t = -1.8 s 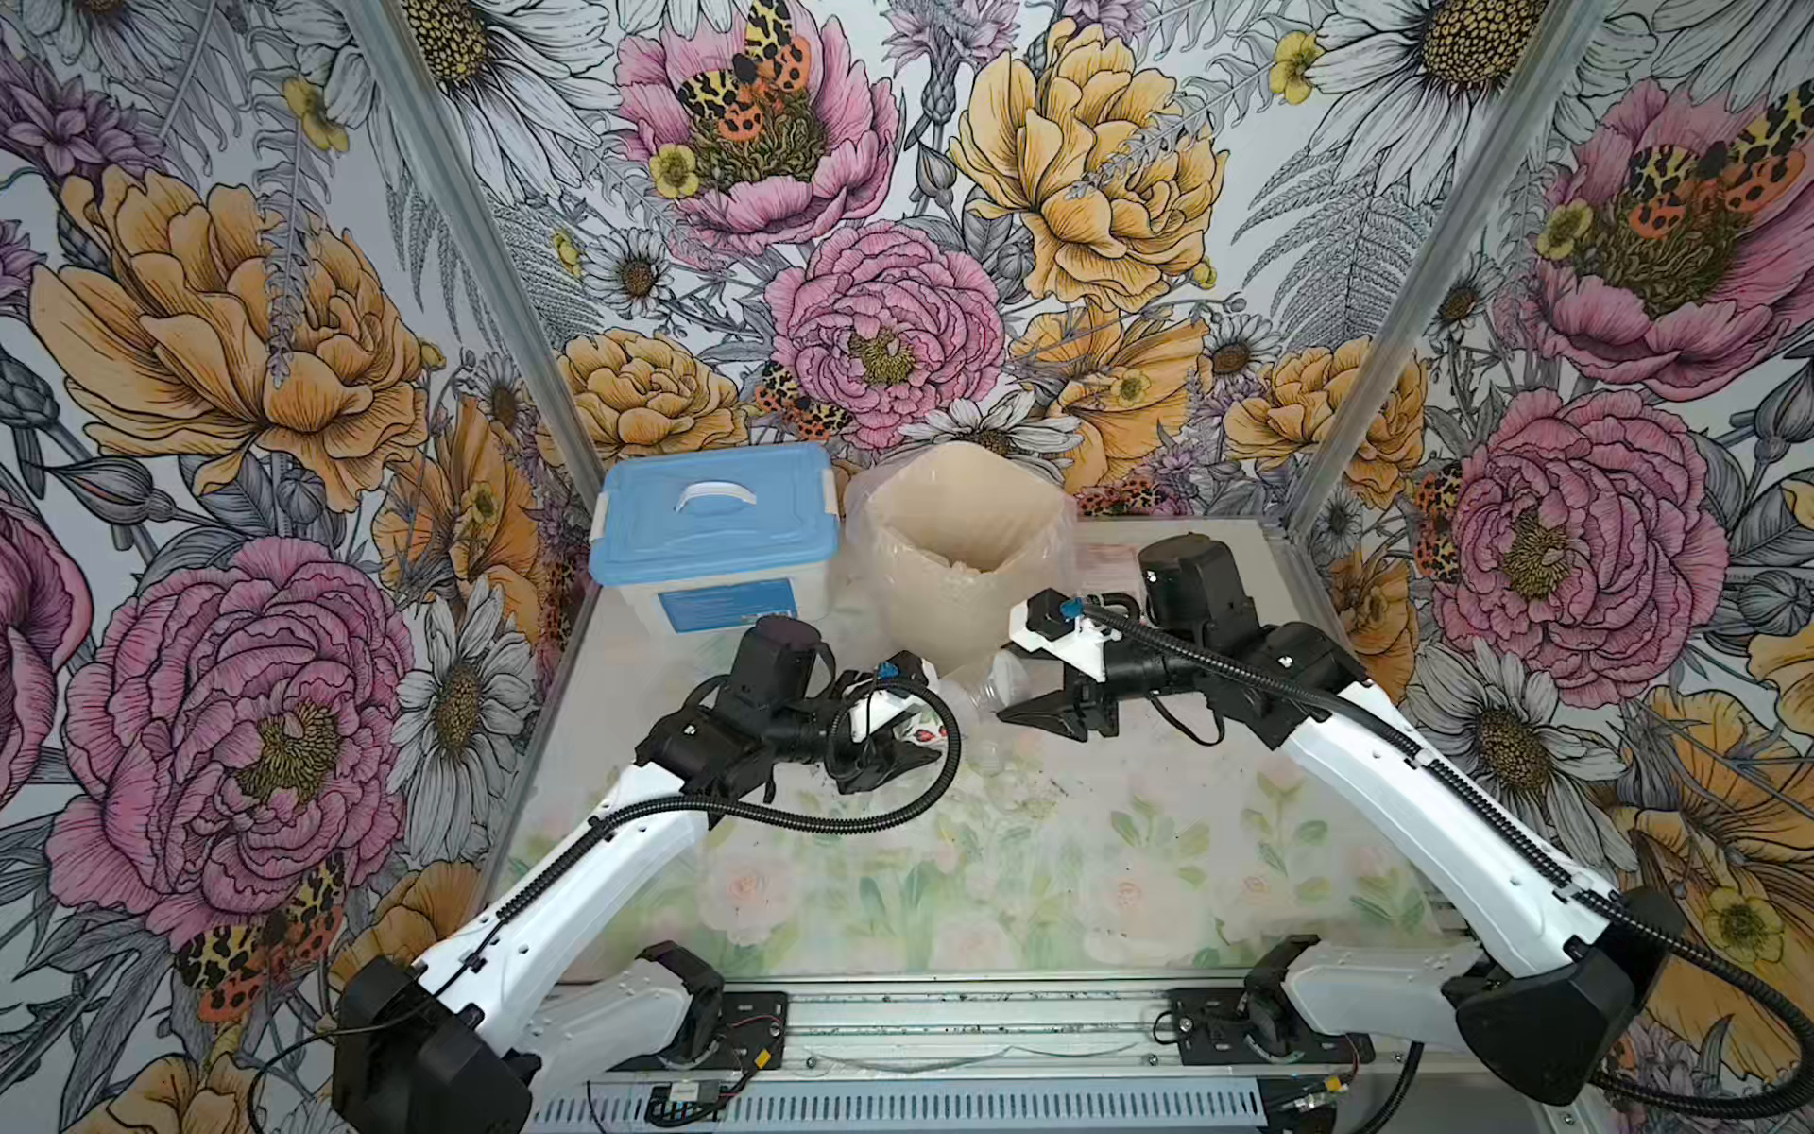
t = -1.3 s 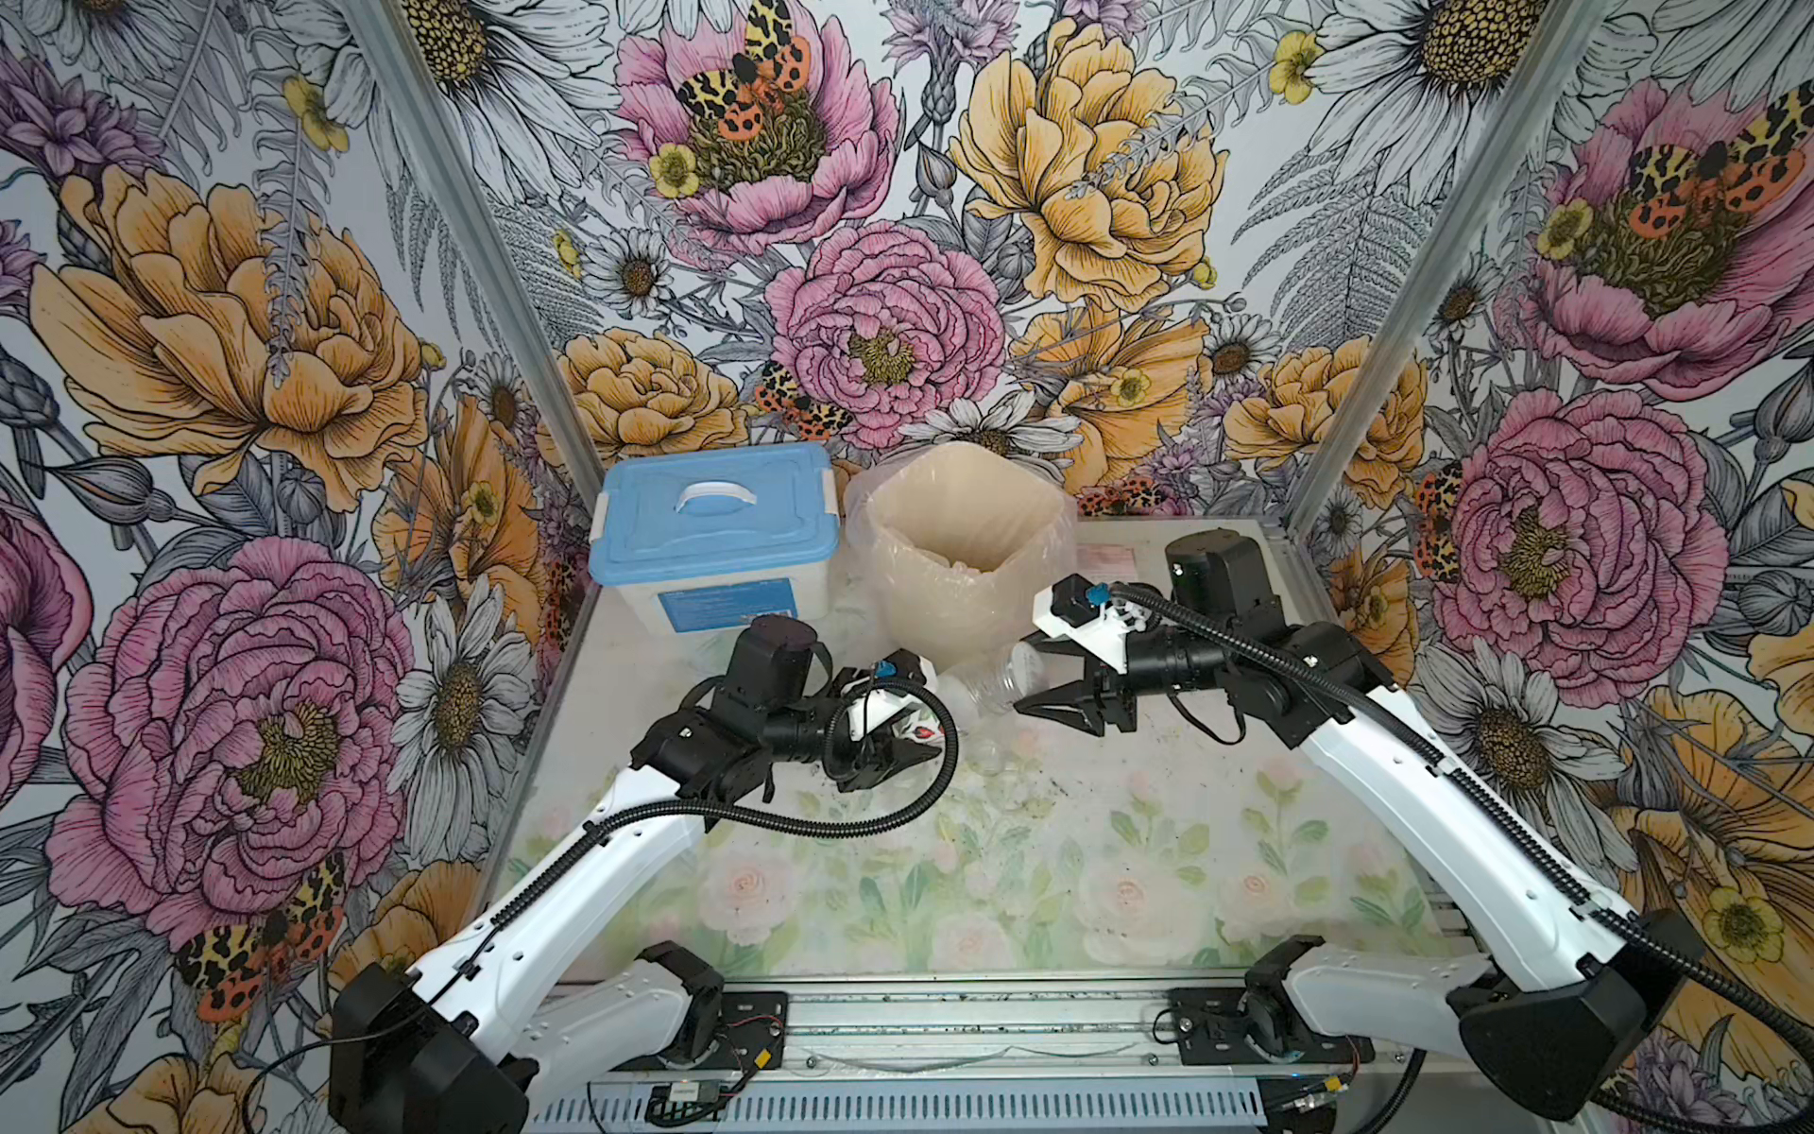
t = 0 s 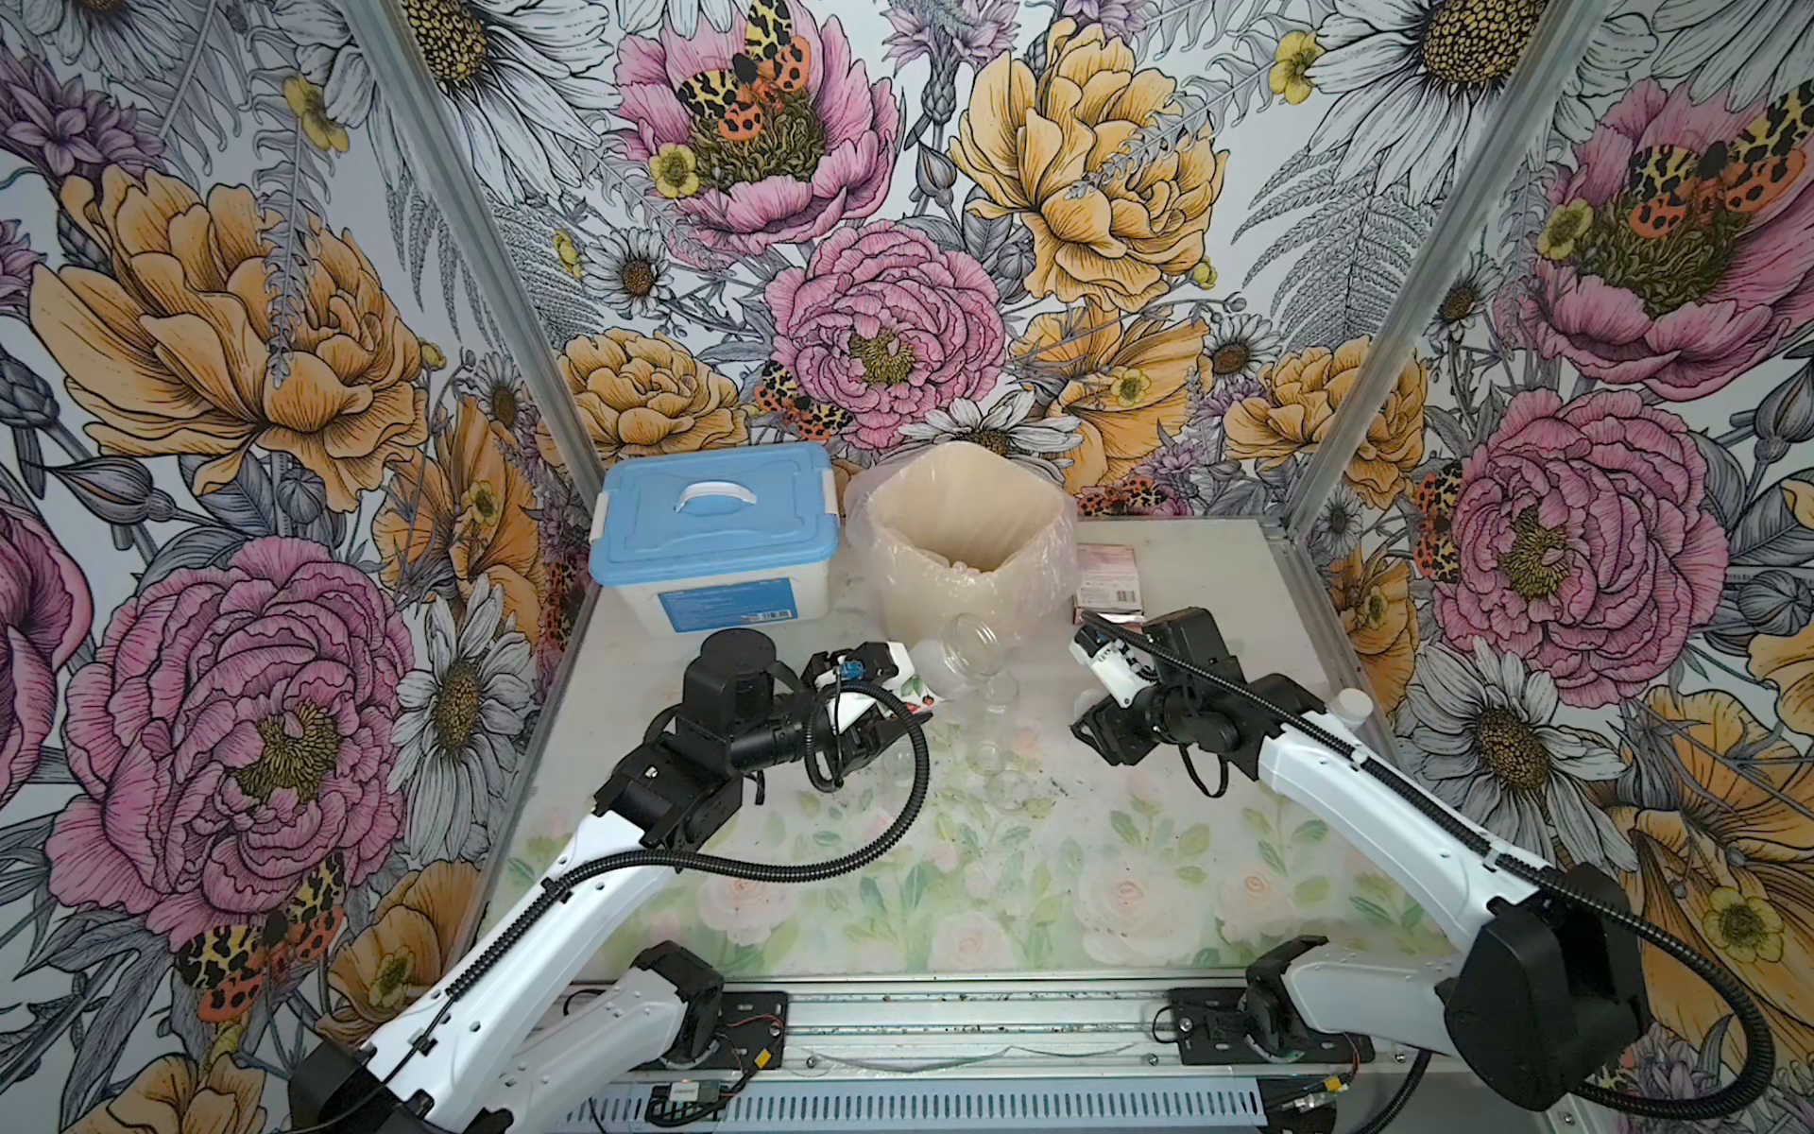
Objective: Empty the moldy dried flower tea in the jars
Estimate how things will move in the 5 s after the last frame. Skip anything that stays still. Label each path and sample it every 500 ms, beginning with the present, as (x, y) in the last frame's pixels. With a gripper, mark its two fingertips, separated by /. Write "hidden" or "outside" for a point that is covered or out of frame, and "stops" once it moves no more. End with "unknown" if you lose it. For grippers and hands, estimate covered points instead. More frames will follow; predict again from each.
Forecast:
clear labeled jar of dried flower tea: (930, 672) (930, 669) (930, 669) (930, 669) (930, 669) (930, 660) (948, 617) (952, 598) (952, 587) stops
robot's left gripper: (907, 668)/(927, 714) (905, 666)/(925, 712) (904, 666)/(925, 712) (904, 667)/(925, 712) (904, 667)/(925, 712) (905, 664)/(926, 708) (930, 618)/(957, 656) (954, 603)/(983, 641) (949, 597)/(979, 634) stops
robot's right gripper: (1078, 728)/(1111, 702) (1090, 725)/(1127, 707) (1093, 729)/(1130, 713) (1092, 731)/(1130, 717) (1085, 735)/(1130, 718) (1085, 680)/(1134, 664) (1033, 657)/(1067, 618) (969, 661)/(995, 612) (935, 640)/(968, 594) (905, 611)/(950, 572) (896, 591)/(942, 559)

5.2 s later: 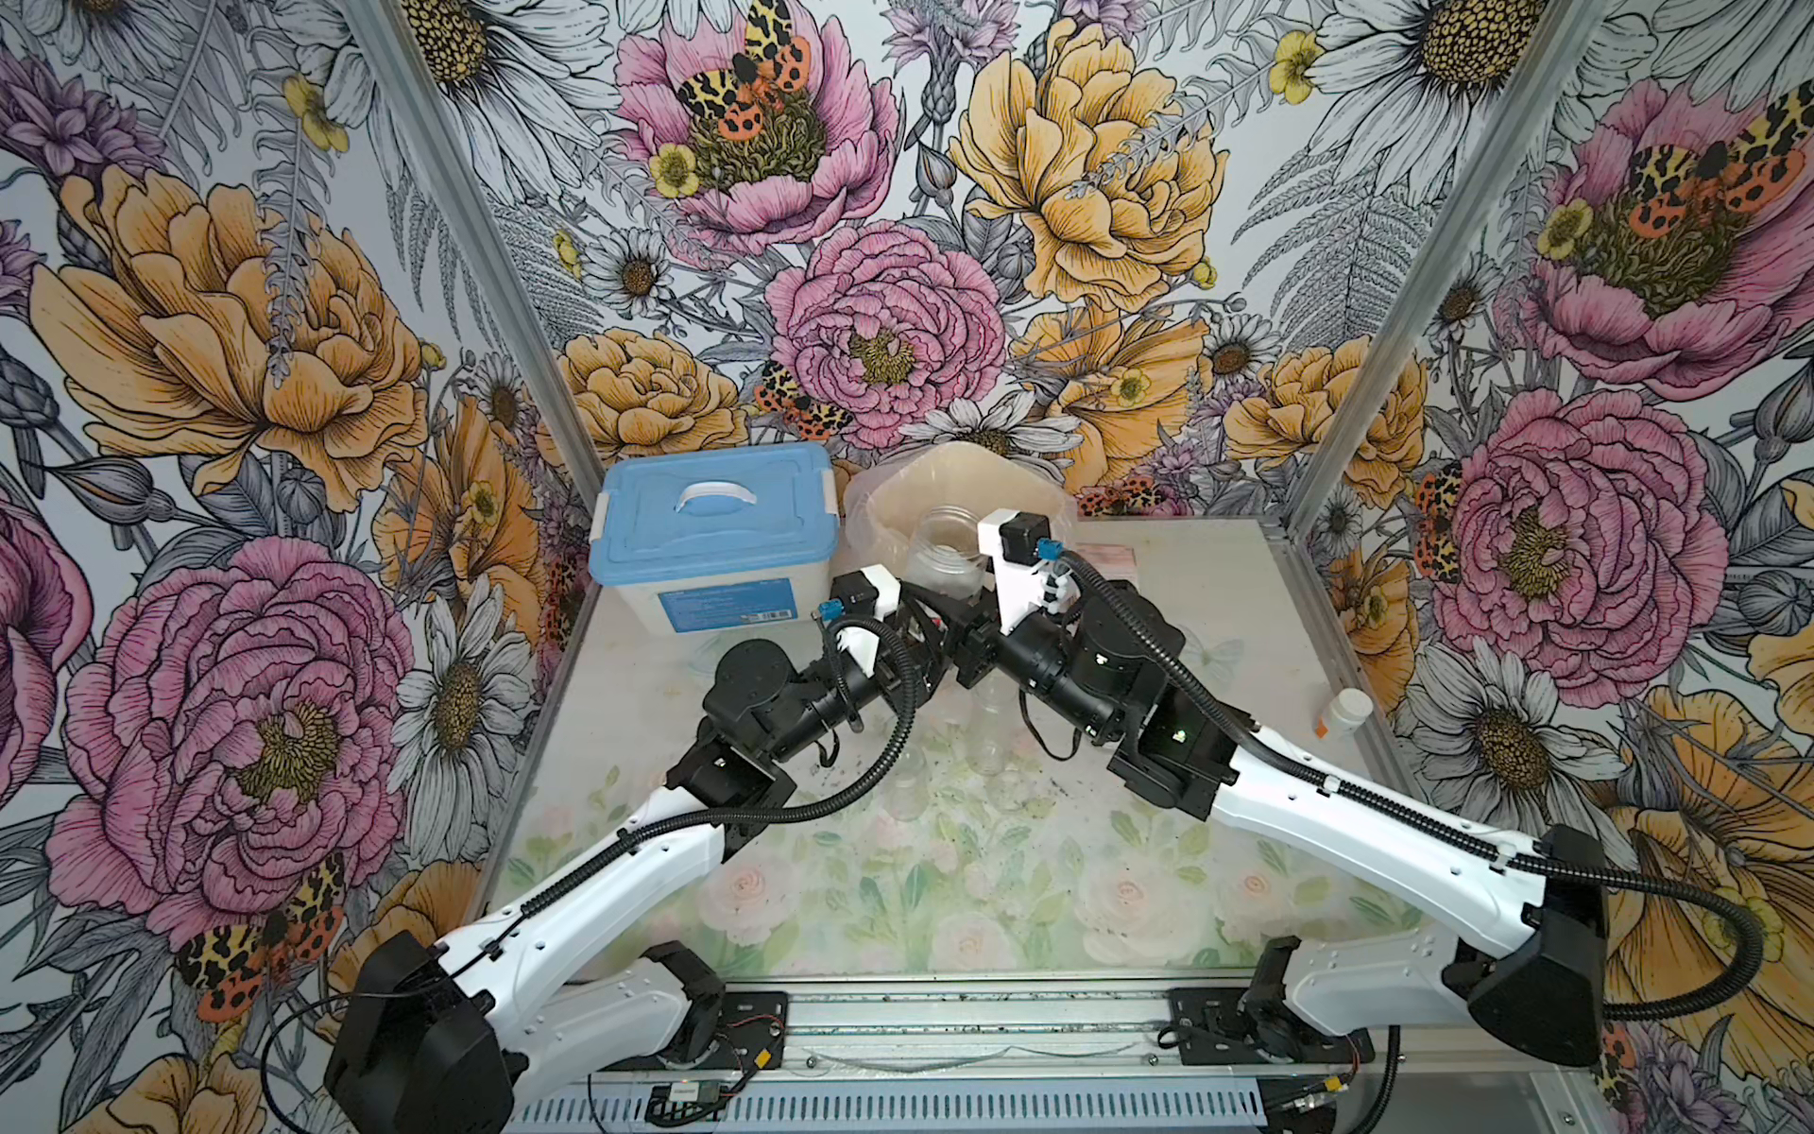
clear labeled jar of dried flower tea: (947, 578) (953, 580) (960, 581) (985, 613) (986, 645) (986, 649) (987, 653) (994, 663) (1005, 641) (1015, 564) (1036, 545)
robot's left gripper: (941, 591)/(975, 628) (942, 599)/(988, 649) (928, 609)/(983, 669) (853, 525)/(910, 569) (906, 564)/(933, 577) (943, 612)/(968, 625) (953, 622)/(973, 633) (956, 648)/(961, 650) (957, 617)/(962, 620) (957, 544)/(961, 545) (979, 521)/(983, 522)
robot's right gripper: (899, 588)/(938, 562) (893, 600)/(932, 572) (916, 600)/(957, 569) (964, 631)/(1000, 596) (961, 671)/(992, 631) (962, 675)/(992, 634) (960, 678)/(989, 636) (961, 693)/(987, 651) (1007, 694)/(1057, 633) (1075, 625)/(1119, 619) (1117, 559)/(1112, 605)

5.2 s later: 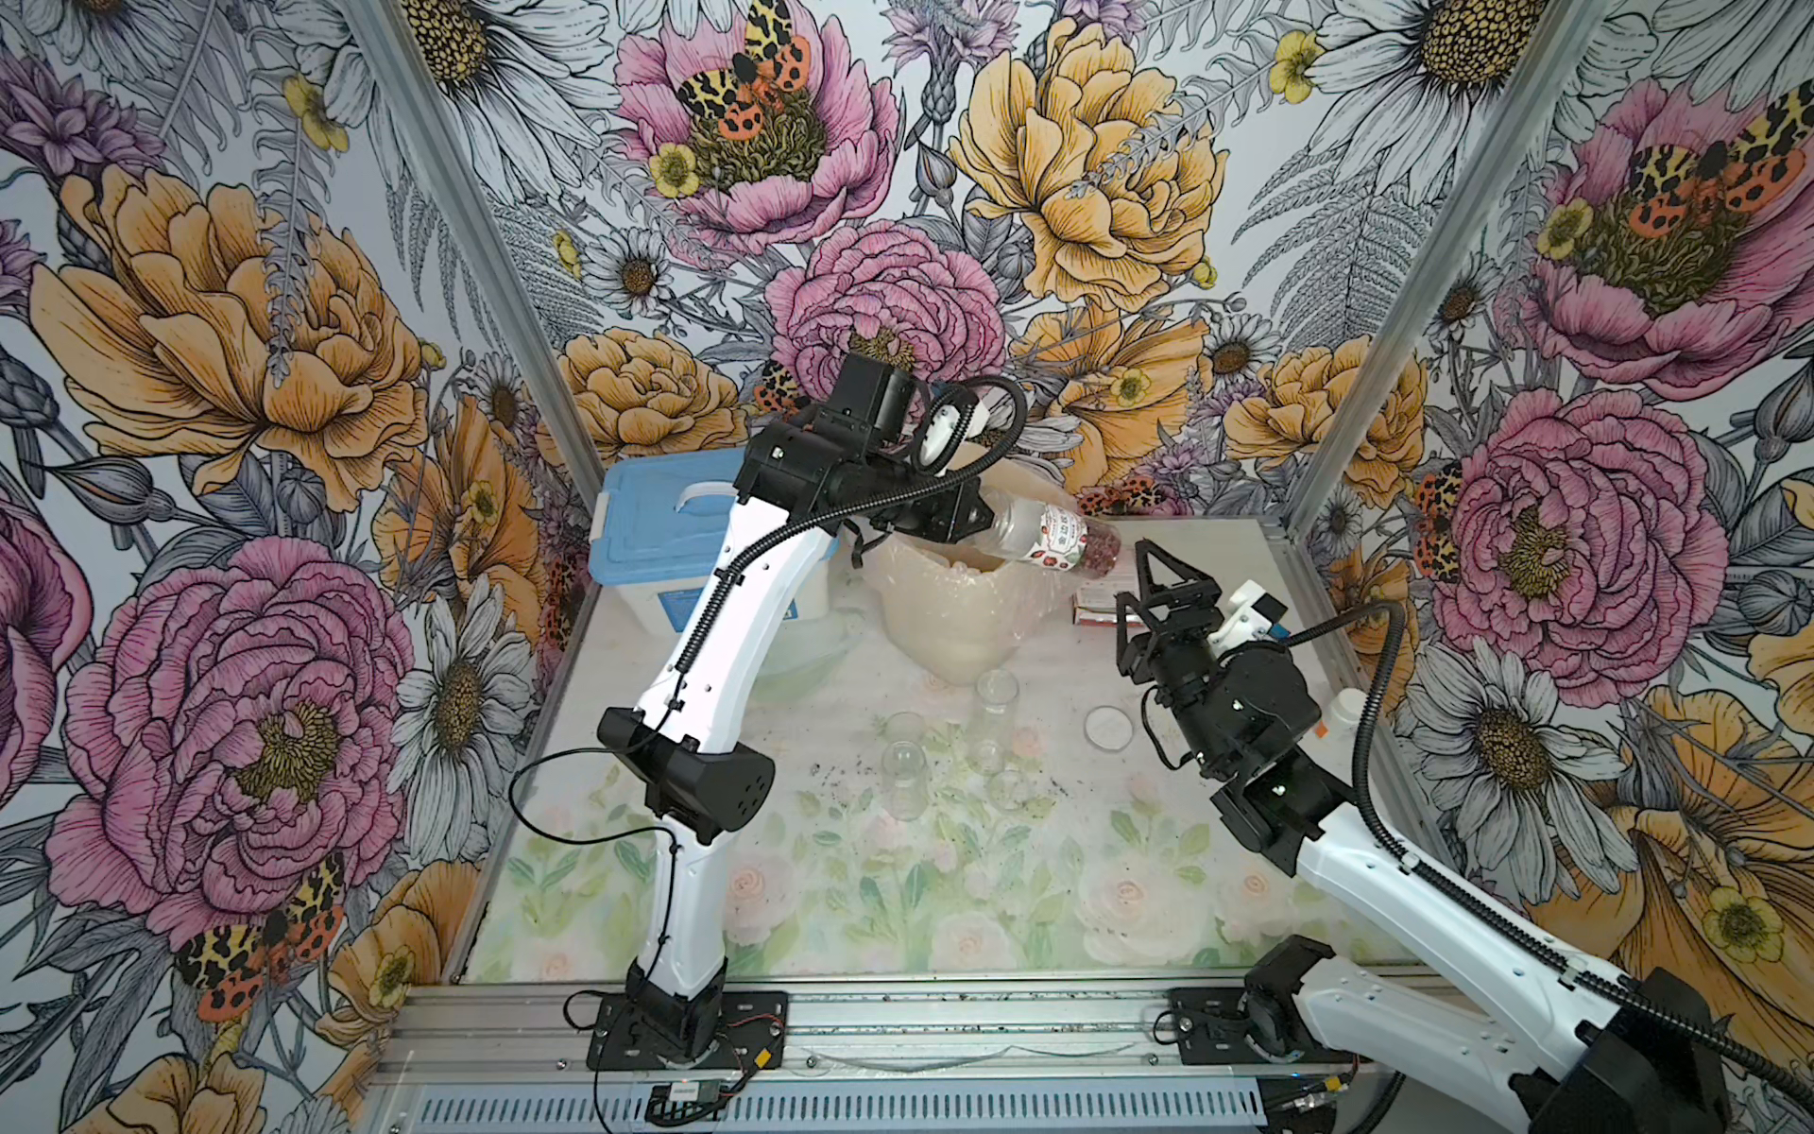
clear labeled jar of dried flower tea: (1046, 536) (1063, 536) (1077, 533) (1082, 534) (1088, 536) (1088, 538) (1088, 541) (1084, 524) (1078, 485) (1060, 467) (1050, 467)
robot's left gripper: (987, 520)/(991, 521) (1004, 521)/(1008, 522) (1022, 521)/(1026, 522) (1039, 527)/(1043, 528) (1042, 528)/(1046, 528) (1020, 524)/(1051, 529) (939, 523)/(992, 530) (834, 568)/(899, 581) (815, 627)/(882, 644) (830, 652)/(896, 677) (821, 648)/(889, 673)
robot's right gripper: (1141, 545)/(1121, 593) (1128, 534)/(1101, 583) (1128, 512)/(1093, 558) (1131, 512)/(1097, 547) (1130, 516)/(1102, 541) (1130, 520)/(1105, 542) (1128, 525)/(1105, 546) (1124, 514)/(1109, 536) (1110, 460)/(1107, 484) (1084, 434)/(1092, 456) (1071, 430)/(1086, 449)

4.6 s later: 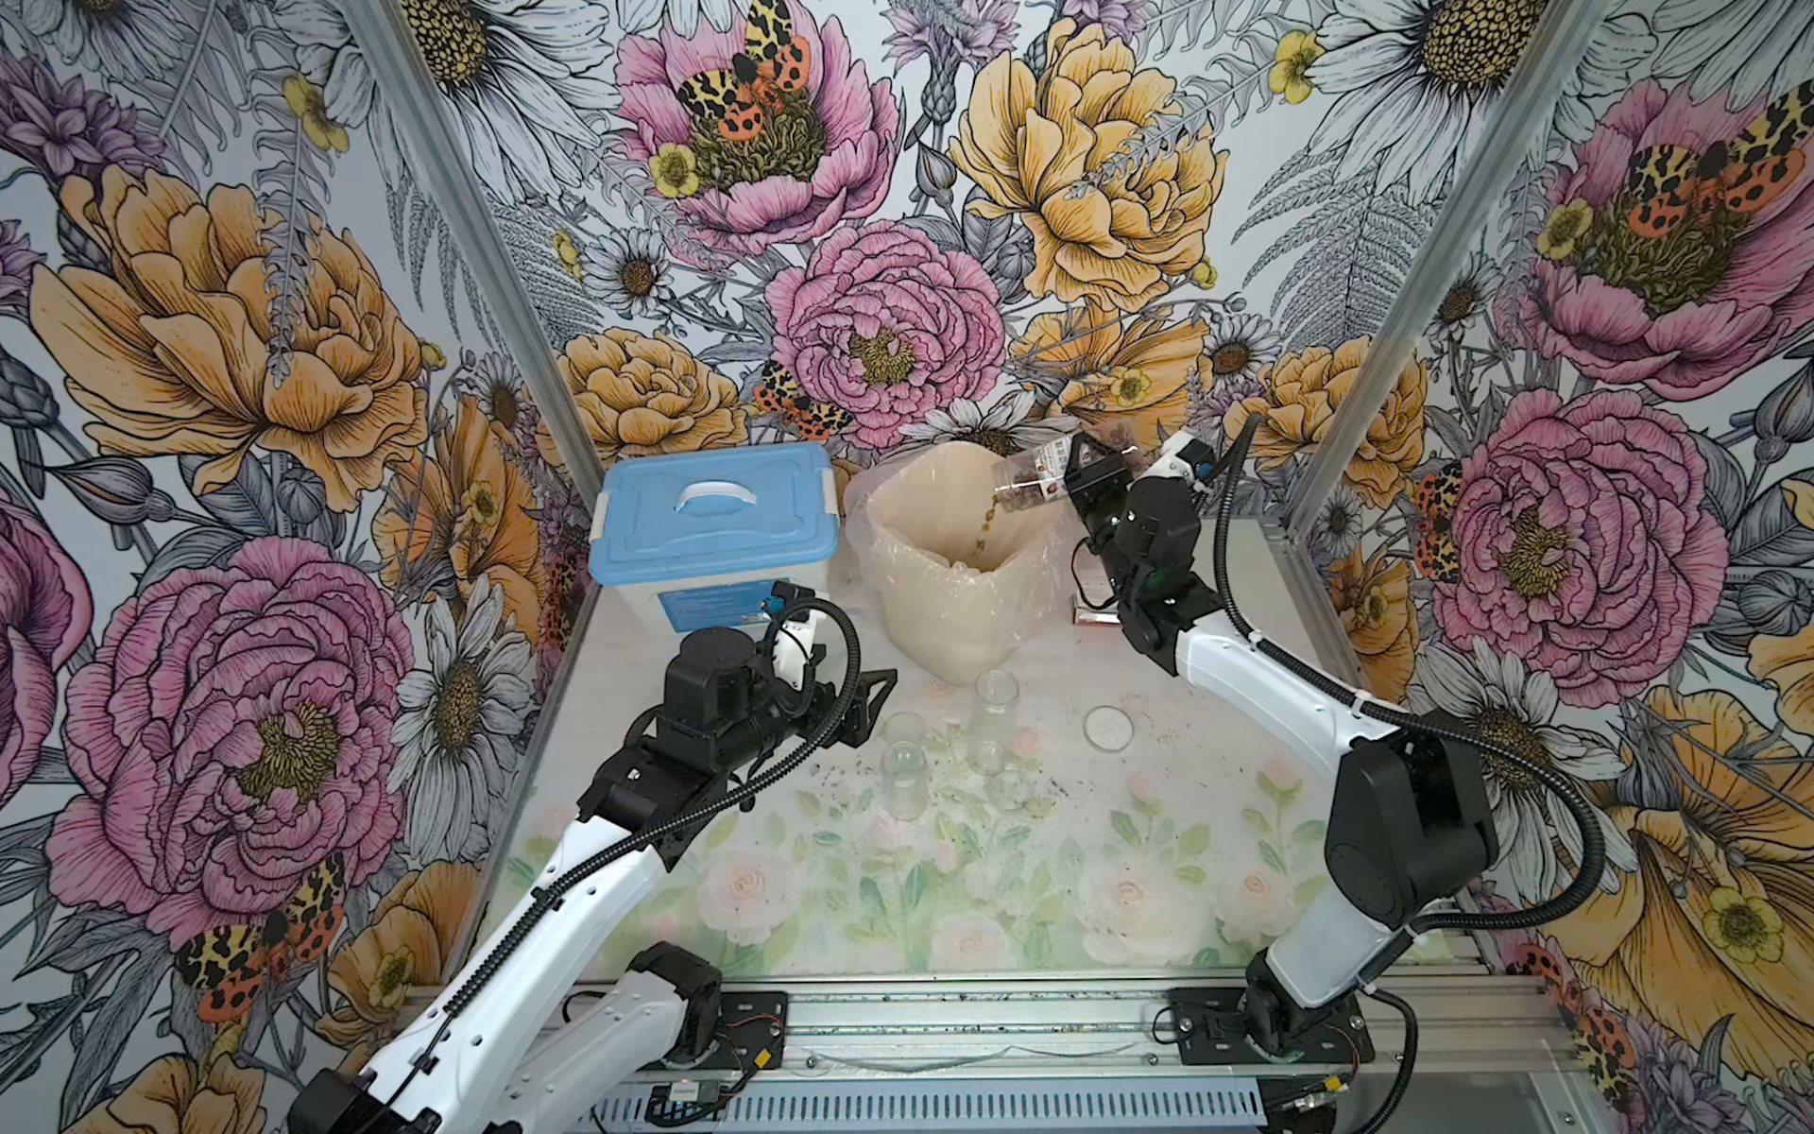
clear labeled jar of dried flower tea: (1057, 465) (1049, 467) (1028, 468) (999, 468) (969, 468) (978, 460) (988, 452) stops
robot's right gripper: (1081, 435)/(1091, 456) (1070, 429)/(1085, 448) (1064, 424)/(1083, 439) (1019, 427)/(1046, 433) (944, 468)/(972, 456) (988, 434)/(1016, 430) (975, 437)/(1004, 431) (980, 435)/(1009, 428) (965, 443)/(994, 436) (966, 443)/(993, 439) (984, 439)/(1011, 435)

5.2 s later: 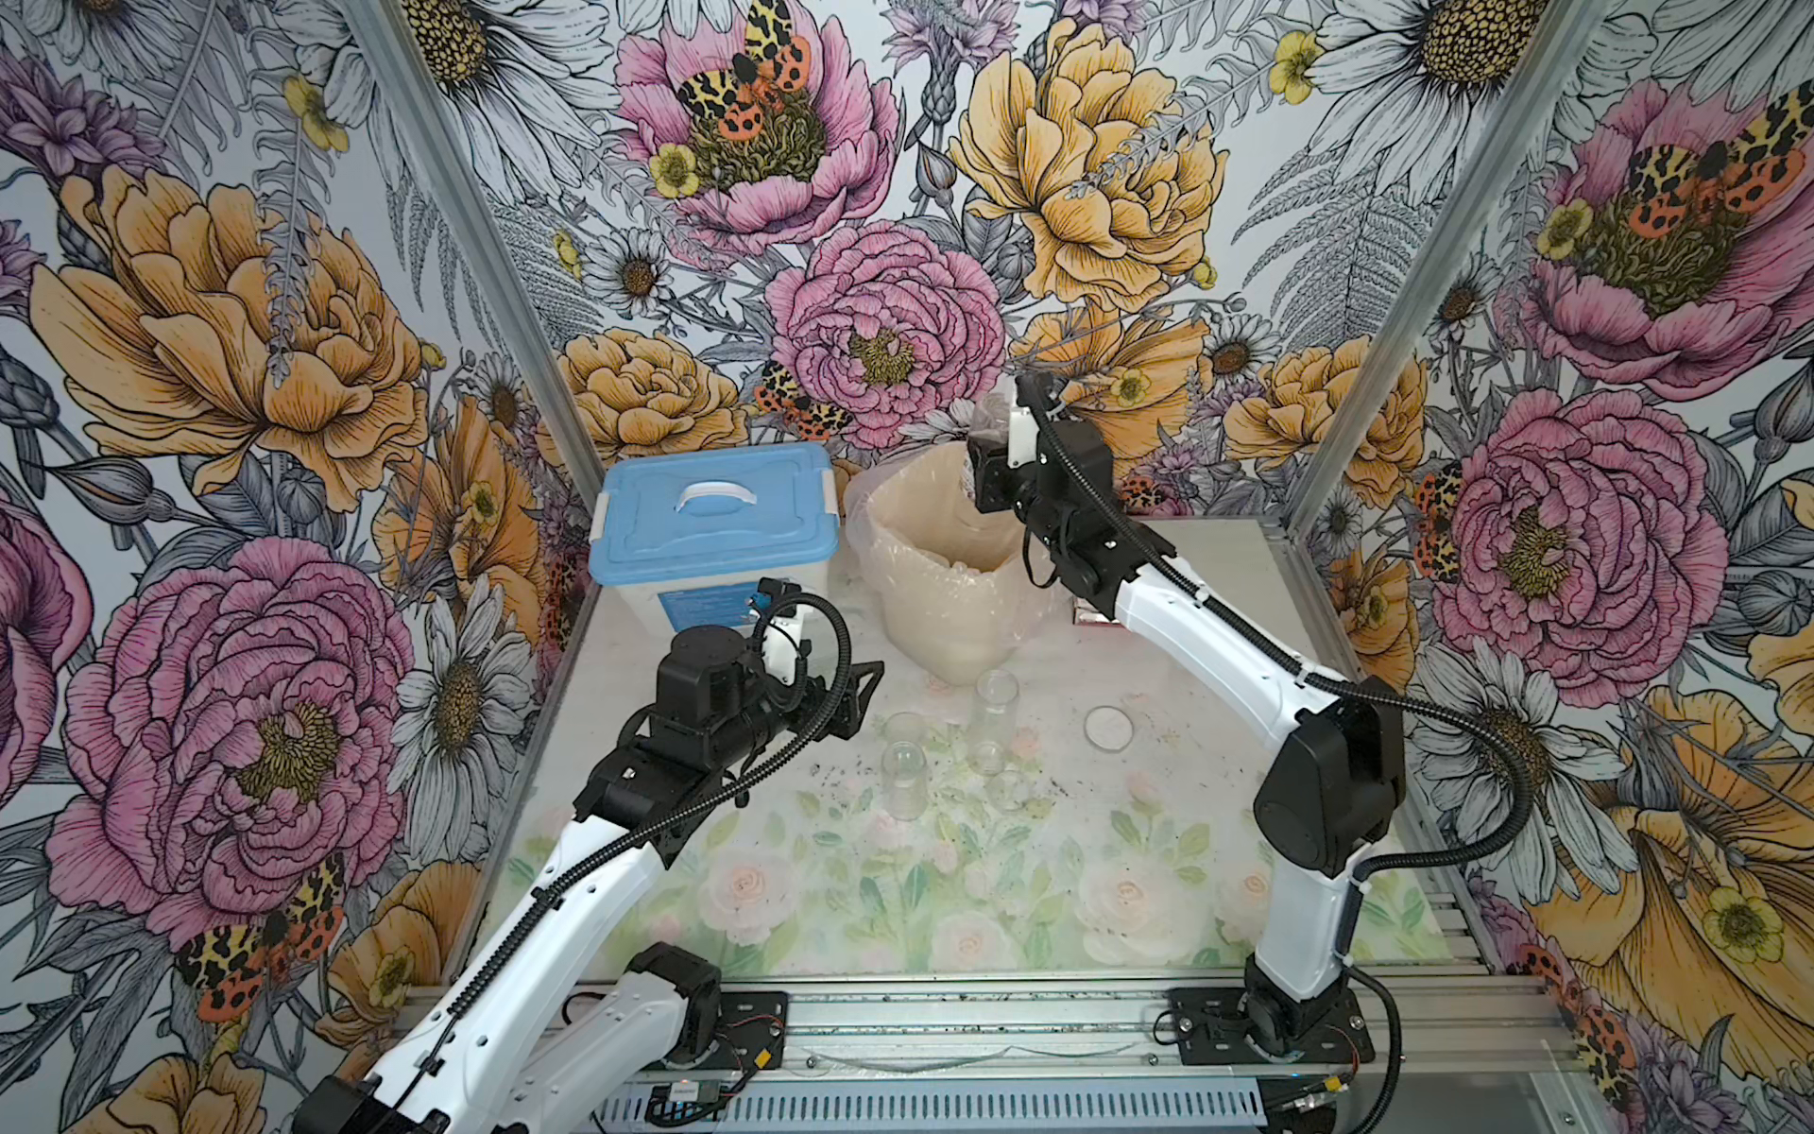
clear labeled jar of dried flower tea: (998, 439) (1053, 434) (1082, 466) (1071, 493) (1069, 495) (1060, 500) (1057, 502) (1057, 504) (1057, 507) (1057, 505) (1085, 537)
robot's left gripper: (811, 646)/(879, 667) (840, 593)/(886, 582) (938, 553)/(959, 520) (963, 541)/(989, 502) (980, 545)/(1008, 502) (994, 547)/(1017, 509) (1000, 540)/(1016, 512) (1000, 542)/(1017, 515) (999, 545)/(1018, 520) (985, 537)/(1016, 519) (994, 538)/(1041, 543)
robot's right gripper: (977, 438)/(1005, 435) (1075, 360)/(1096, 372) (1098, 444)/(1102, 463) (1092, 461)/(1089, 480) (1085, 464)/(1080, 482) (1071, 470)/(1066, 489) (1069, 470)/(1064, 489) (1070, 472)/(1064, 495) (1071, 470)/(1061, 507) (1119, 488)/(1113, 527) (1192, 547)/(1224, 584)

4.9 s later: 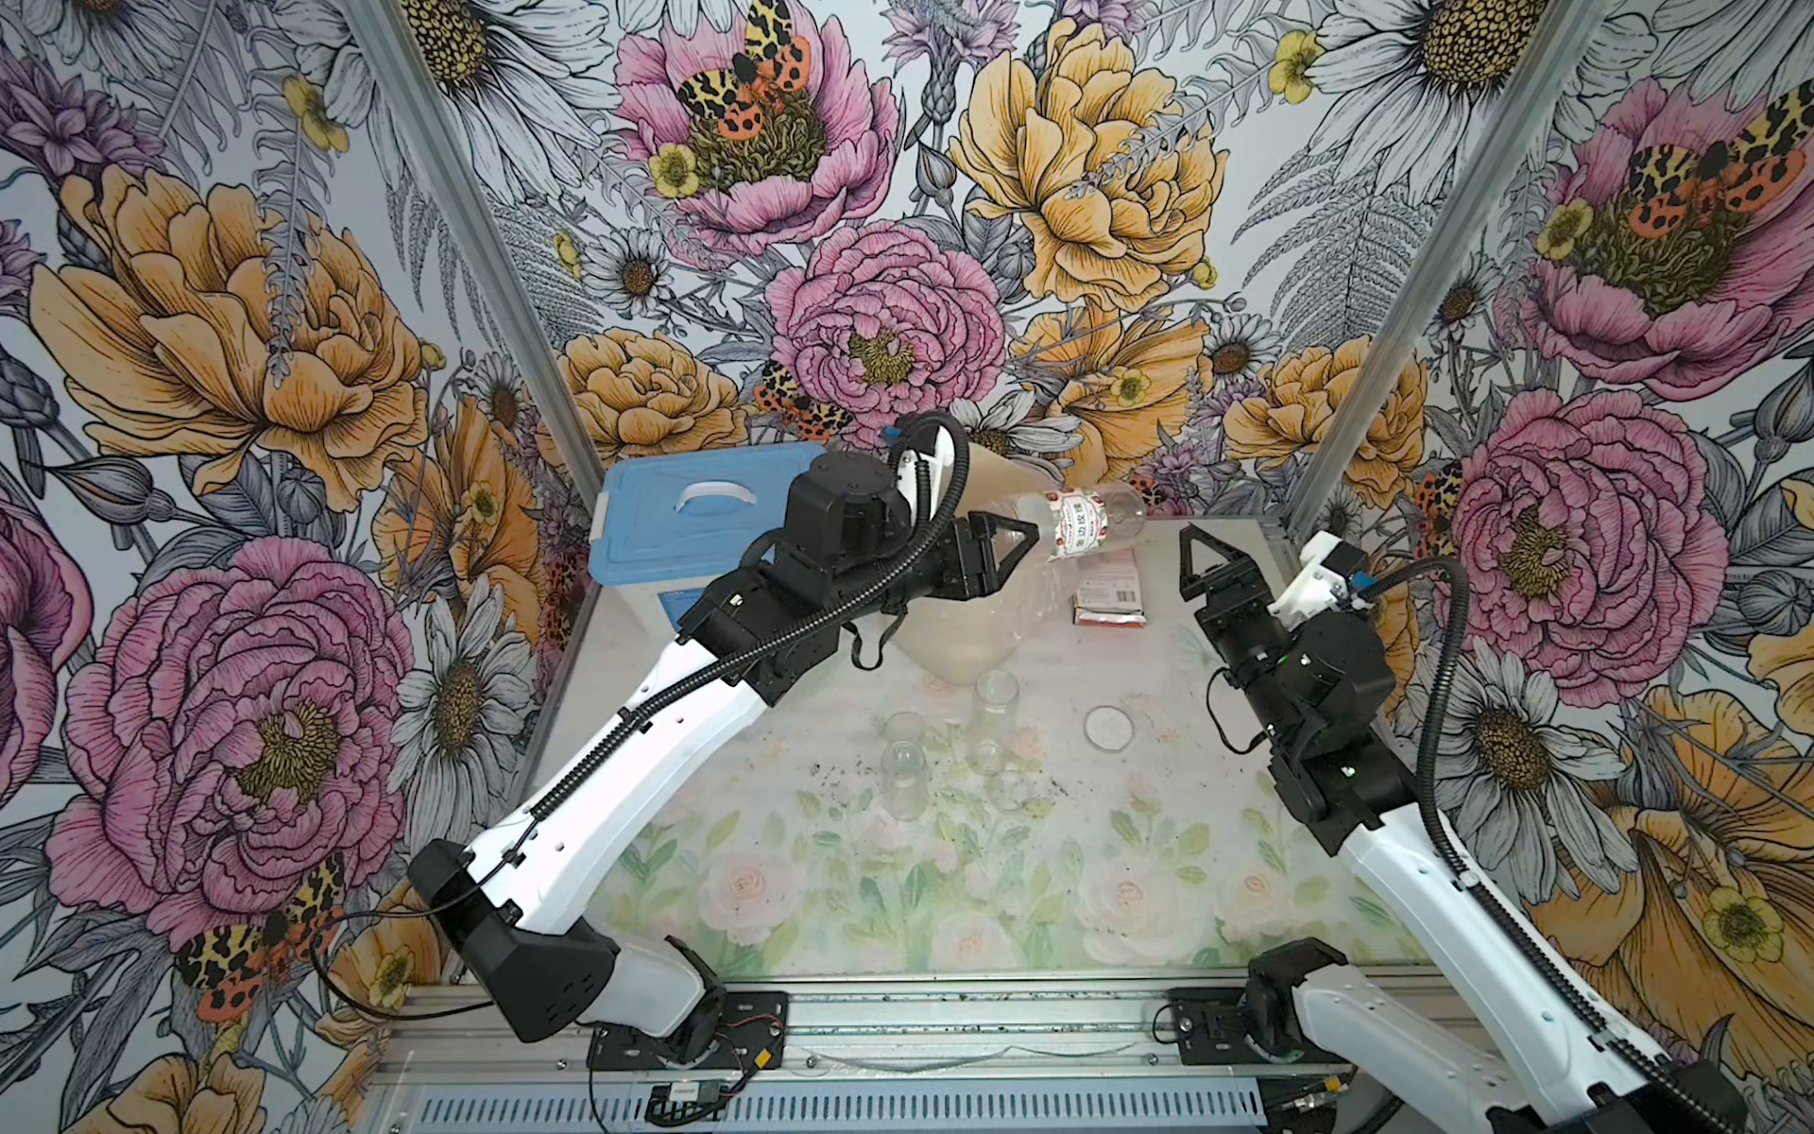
clear labeled jar of dried flower tea: (1077, 522) (1105, 612) (1103, 706) (1089, 734) (1080, 751) stops
robot's left gripper: (986, 533)/(1031, 533) (1043, 598)/(1092, 623) (1062, 668)/(1103, 703) (1058, 694)/(1096, 731) (1058, 706)/(1094, 742) (1061, 710)/(1095, 748) stops
robot's right gripper: (1188, 530)/(1209, 568) (1191, 610)/(1238, 644) (1199, 644)/(1254, 676) (1216, 651)/(1273, 686) stops

